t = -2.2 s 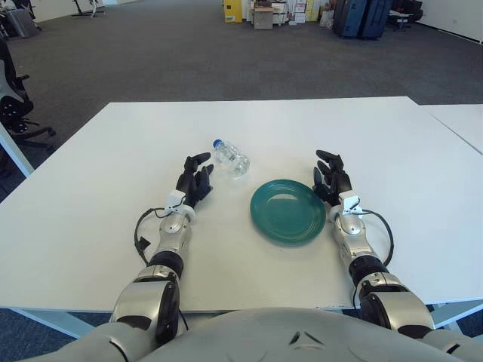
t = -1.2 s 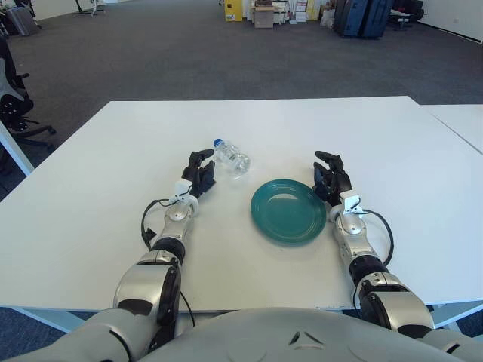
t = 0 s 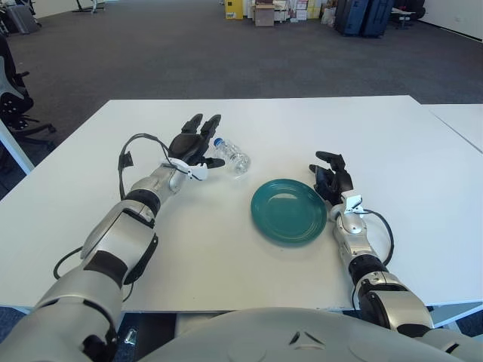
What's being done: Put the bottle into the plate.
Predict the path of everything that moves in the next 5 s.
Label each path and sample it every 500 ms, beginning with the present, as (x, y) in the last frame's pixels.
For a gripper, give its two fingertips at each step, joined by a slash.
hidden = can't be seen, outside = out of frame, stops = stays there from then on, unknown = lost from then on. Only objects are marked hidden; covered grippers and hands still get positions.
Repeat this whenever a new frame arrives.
clear plastic bottle with blue cap: (232, 158) (232, 158) (232, 158) (232, 158) (234, 157) (234, 156) (246, 155) (267, 156) (289, 156) (311, 155) (311, 155)
left gripper: (224, 163)/(220, 115) (225, 165)/(230, 117) (229, 173)/(238, 129) (234, 181)/(246, 144) (242, 181)/(249, 151) (245, 172)/(248, 147) (241, 168)/(246, 151) (235, 171)/(245, 161) (229, 174)/(244, 164) (223, 176)/(241, 164) (226, 180)/(242, 165)

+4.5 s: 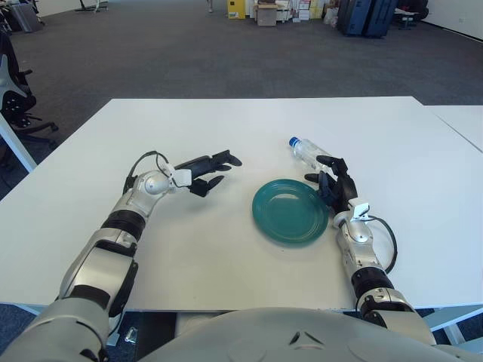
left gripper: (223, 176)/(241, 164) (226, 180)/(242, 165) (226, 177)/(239, 162) (223, 169)/(234, 156) (221, 162)/(228, 150) (212, 157)/(225, 147) (208, 157)/(222, 147) (207, 157)/(222, 146) (208, 157)/(223, 146) (207, 158)/(223, 145) (203, 160)/(223, 144)
right gripper: (321, 172)/(317, 158) (324, 173)/(319, 157) (324, 172)/(323, 154) (323, 170)/(327, 148) (322, 167)/(331, 143) (318, 147)/(338, 109) (306, 137)/(325, 90) (297, 146)/(309, 103) (295, 159)/(306, 123) (297, 169)/(309, 137) (298, 171)/(311, 140)

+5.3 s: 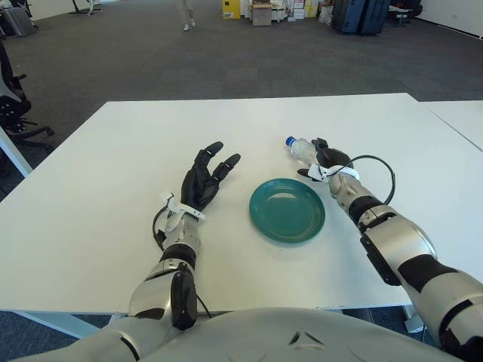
clear plastic bottle with blue cap: (308, 155) (306, 155) (302, 160) (301, 163) (301, 165) (303, 164) (304, 156) (300, 145) (294, 160) (289, 176) (286, 191)
left gripper: (201, 161)/(222, 143) (195, 164)/(219, 143) (192, 167)/(217, 143) stops
right gripper: (298, 171)/(312, 141) (298, 173)/(311, 144) (299, 174)/(311, 149) (303, 176)/(309, 151) (305, 177)/(308, 153) (307, 177)/(310, 152) (308, 169)/(311, 144) (303, 159)/(305, 132) (298, 175)/(296, 146) (293, 190)/(289, 159) (292, 204)/(286, 173)

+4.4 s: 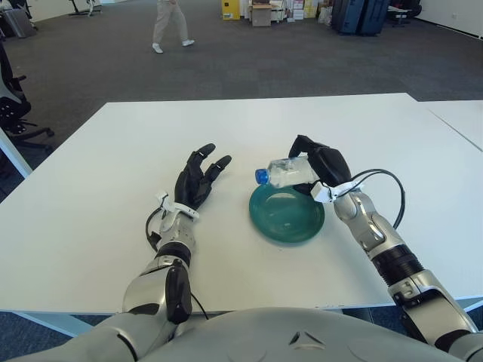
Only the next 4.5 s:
clear plastic bottle with blue cap: (289, 173) (287, 188) (285, 203) (281, 212) stops
right gripper: (294, 187)/(290, 156) (292, 201)/(286, 171) (291, 216)/(283, 185) (291, 225)/(277, 187) (293, 225)/(272, 178) (298, 205)/(285, 154) (316, 168)/(320, 127) (331, 156)/(338, 137) (332, 160)/(328, 147) (330, 161)/(326, 148)

